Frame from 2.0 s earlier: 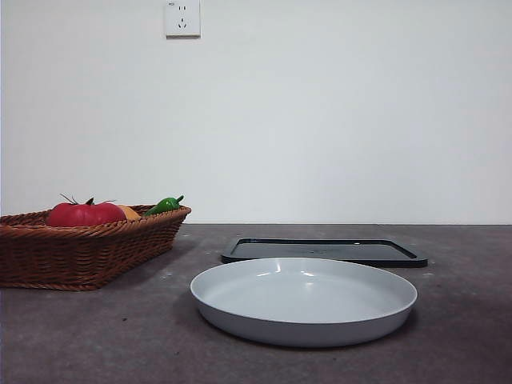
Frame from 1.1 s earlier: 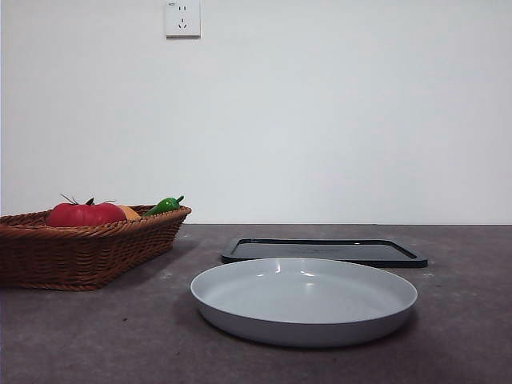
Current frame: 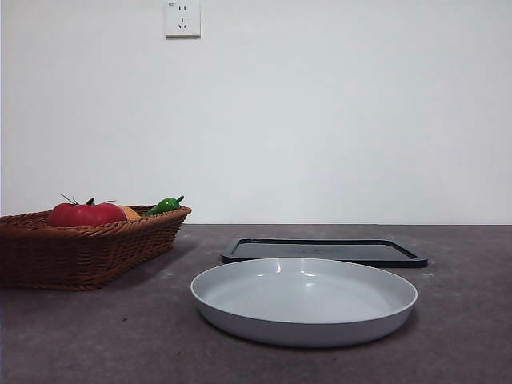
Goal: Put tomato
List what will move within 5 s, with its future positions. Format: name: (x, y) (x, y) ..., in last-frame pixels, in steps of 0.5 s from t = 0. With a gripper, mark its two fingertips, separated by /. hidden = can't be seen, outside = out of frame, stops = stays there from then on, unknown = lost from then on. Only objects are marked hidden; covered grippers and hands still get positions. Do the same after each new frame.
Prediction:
red tomato: (86, 234) (86, 234) (86, 234) (86, 234) (86, 234) (84, 234) (80, 234) (113, 146) (256, 130) (288, 246) (288, 263)
left gripper: outside outside outside (73, 51)/(13, 91) (104, 144)/(47, 164) (121, 202)/(63, 211) (119, 226)/(69, 232) (147, 136)/(95, 147) (294, 113)/(238, 130) (332, 241)/(270, 239) (338, 247)/(271, 242)

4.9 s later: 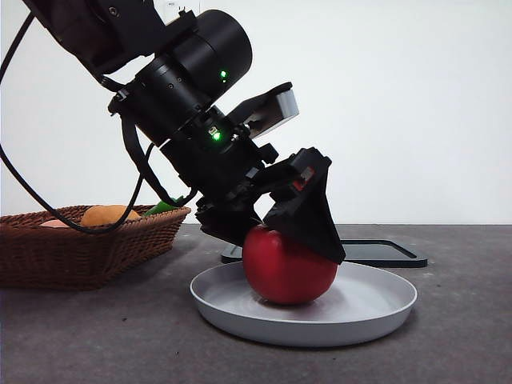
red tomato: (290, 263) (283, 261) (284, 261) (285, 261) (286, 261) (286, 261) (286, 261) (288, 261) (296, 156) (312, 174) (317, 220)
left gripper: (342, 262)/(274, 253) (317, 192)/(257, 199) (174, 100)/(102, 120) (67, 46)/(5, 75) (40, 48)/(0, 78) stops
right gripper: outside outside outside outside (417, 54)/(448, 93) (270, 150)/(329, 174) (242, 236)/(311, 232) (248, 272)/(314, 256) (261, 164)/(316, 162) (284, 180)/(328, 178) (291, 227)/(332, 224)

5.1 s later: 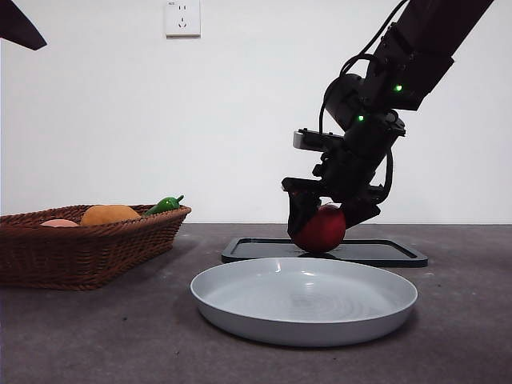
left gripper: (42, 47)/(0, 78) (40, 48)/(0, 78) (41, 47)/(0, 78) (42, 47)/(0, 78) (42, 47)/(0, 78) (43, 40)/(0, 70) (52, 5)/(0, 35) (53, 4)/(0, 34) (51, 1)/(0, 29) outside outside
right gripper: (291, 235)/(333, 233) (297, 194)/(352, 198) (330, 73)/(391, 93) outside outside outside outside outside outside outside outside

